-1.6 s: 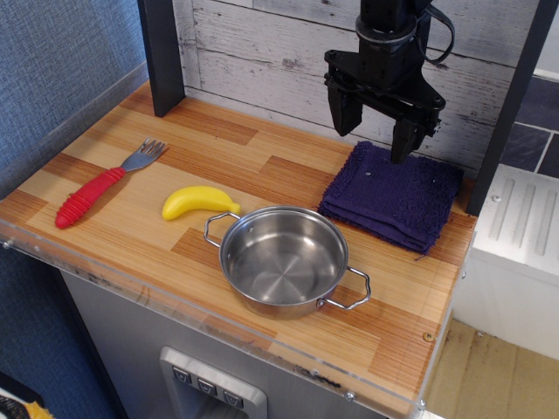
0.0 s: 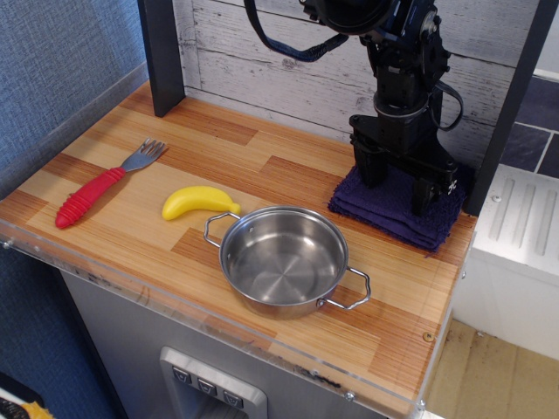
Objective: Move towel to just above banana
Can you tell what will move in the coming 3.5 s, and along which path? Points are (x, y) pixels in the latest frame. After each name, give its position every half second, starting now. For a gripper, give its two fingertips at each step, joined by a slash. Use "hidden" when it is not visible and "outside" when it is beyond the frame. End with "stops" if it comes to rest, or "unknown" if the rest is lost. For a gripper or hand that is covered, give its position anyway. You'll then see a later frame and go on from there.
purple folded towel: (402, 196) (368, 192) (335, 188) (283, 174) (219, 154) (208, 151) (197, 149) (192, 148)
fork with red handle: (107, 184) (107, 184) (107, 184) (107, 184) (107, 184) (100, 182) (94, 181) (92, 180)
black robot gripper: (369, 188)/(418, 216) (336, 185)/(386, 211) (304, 183)/(354, 207) (253, 173)/(302, 191) (190, 156)/(238, 168) (181, 152)/(230, 164) (172, 148)/(221, 160) (164, 128)/(215, 142)

